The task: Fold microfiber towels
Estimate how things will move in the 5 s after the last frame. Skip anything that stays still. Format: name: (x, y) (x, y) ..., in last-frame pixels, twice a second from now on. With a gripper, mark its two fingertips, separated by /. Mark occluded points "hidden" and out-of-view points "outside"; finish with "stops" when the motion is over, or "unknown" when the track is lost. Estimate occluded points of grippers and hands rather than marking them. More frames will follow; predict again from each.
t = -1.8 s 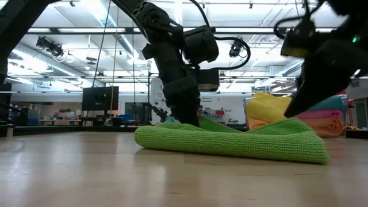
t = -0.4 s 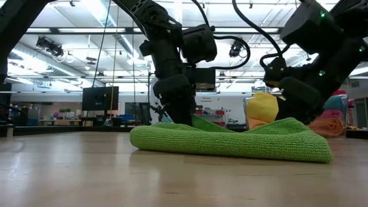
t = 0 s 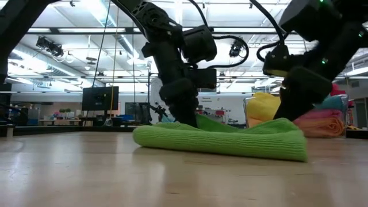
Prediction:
green microfiber towel: (224, 138) (232, 131) (240, 124) (240, 122) (240, 120) (239, 118) (239, 119) (239, 121) (239, 129) stops
robot's left gripper: (195, 138)/(195, 138) (209, 114)/(209, 114) (204, 114)/(203, 114) (201, 116)/(200, 116) (201, 105)/(200, 105) (196, 106)/(195, 106) (192, 121)/(191, 121) (192, 119)/(191, 119) (193, 127)/(188, 126) (194, 125)/(185, 123) (195, 124)/(187, 122)
robot's right gripper: (272, 133)/(272, 133) (276, 109)/(276, 109) (272, 108)/(272, 108) (274, 108)/(273, 108) (268, 95)/(268, 95) (279, 95)/(278, 95) (282, 103)/(282, 103) (292, 100)/(286, 102) (290, 94)/(282, 98) (270, 96)/(265, 97) (257, 120)/(256, 119)

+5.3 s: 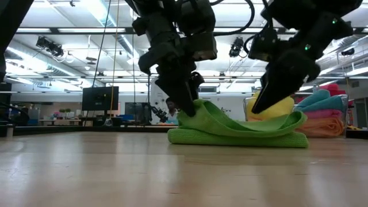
robot's left gripper: (198, 117)/(192, 115) (197, 115)/(192, 115) (193, 116)/(188, 116) (190, 106)/(184, 105) (186, 104)/(179, 101) (205, 96)/(200, 93) (197, 130)/(194, 130) (198, 116)/(194, 115) (195, 115)/(191, 113) (200, 113)/(197, 111) (199, 114)/(196, 112)
robot's right gripper: (256, 115)/(255, 114) (261, 104)/(255, 108) (267, 121)/(262, 121) (263, 123)/(260, 121) (274, 118)/(266, 119) (274, 117)/(266, 119) (283, 125)/(276, 126) (292, 122)/(279, 119) (314, 125)/(286, 111) (299, 144)/(274, 128) (291, 146)/(281, 140)

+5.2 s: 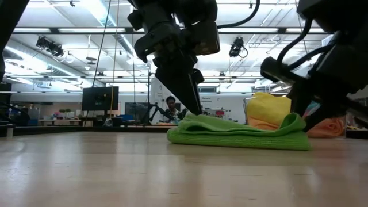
green microfiber towel: (240, 134) (290, 118) (359, 141) (340, 140) (338, 131) (335, 123) (327, 120) (323, 122) (321, 125) (319, 128) (318, 128)
robot's left gripper: (199, 114)/(195, 112) (211, 106)/(207, 104) (253, 89)/(252, 88) (310, 79)/(314, 77) (286, 114)/(289, 114) (274, 146)/(276, 147) (271, 148)/(273, 149) (271, 148)/(272, 149) stops
robot's right gripper: (290, 144)/(289, 143) (338, 110)/(336, 110) outside outside outside outside (335, 90)/(334, 90) (302, 116)/(298, 117) (298, 105)/(274, 112) (319, 29)/(286, 49) (318, 81)/(290, 94)

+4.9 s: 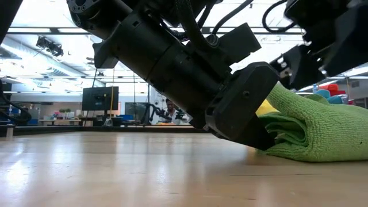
green microfiber towel: (319, 128) (315, 128) (318, 136) (320, 138) (320, 132) (320, 132) (320, 132) (320, 132) (321, 131) (320, 133) (318, 139)
robot's right gripper: (330, 71)/(297, 85) (294, 106)/(268, 112) (304, 132)/(271, 133) (300, 129)/(271, 129) (356, 33)/(299, 63) (325, 98)/(289, 110) (332, 124)/(292, 129) (331, 115)/(290, 120) (355, 135)/(315, 135) (332, 88)/(291, 99) (300, 150)/(272, 145)

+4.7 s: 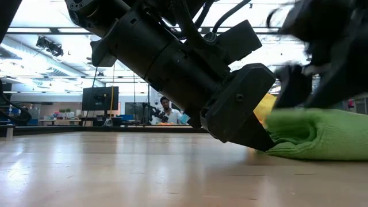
green microfiber towel: (319, 134) (318, 139) (319, 135) (318, 134) (317, 135) (317, 135) (317, 135) (317, 135) (317, 134) (313, 131) (311, 123)
robot's left gripper: (270, 149)/(272, 151) (269, 149)/(272, 151) (269, 149)/(273, 151) (277, 135)/(279, 136) (270, 98)/(274, 111) (279, 93)/(274, 124) (296, 92)/(274, 132) (299, 114)/(274, 153) (290, 126)/(273, 155) (282, 140)/(282, 143) (289, 127)/(290, 128)
robot's right gripper: (308, 104)/(275, 109) (309, 107)/(276, 113) (328, 96)/(297, 107) (312, 101)/(287, 112) (319, 85)/(294, 96) (330, 70)/(304, 83) (323, 66)/(301, 77) (320, 62)/(299, 74) (318, 60)/(296, 73) (357, 67)/(310, 80) outside/(317, 80)

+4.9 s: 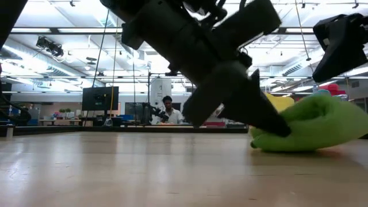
green microfiber towel: (311, 124) (311, 120) (318, 97) (315, 95) (315, 82) (306, 61) (300, 54) (298, 60) (301, 71) (304, 82) (303, 87)
robot's left gripper: (285, 134)/(285, 135) (292, 127)/(293, 127) (301, 96)/(302, 96) (299, 93)/(301, 92) (283, 49)/(305, 38) (272, 49)/(291, 42) (264, 52)/(270, 53) (263, 58)/(267, 59) (260, 64)/(263, 65) (259, 66)/(261, 67) (256, 69)/(259, 70)
robot's right gripper: outside/(316, 78) (363, 118)/(308, 93) (334, 132)/(294, 105) (308, 130)/(282, 111) (298, 122)/(290, 116) (301, 64)/(296, 64) (287, 66)/(286, 67) (287, 68)/(288, 70) (297, 85)/(299, 83) (303, 88)/(303, 85) (303, 92)/(302, 89)

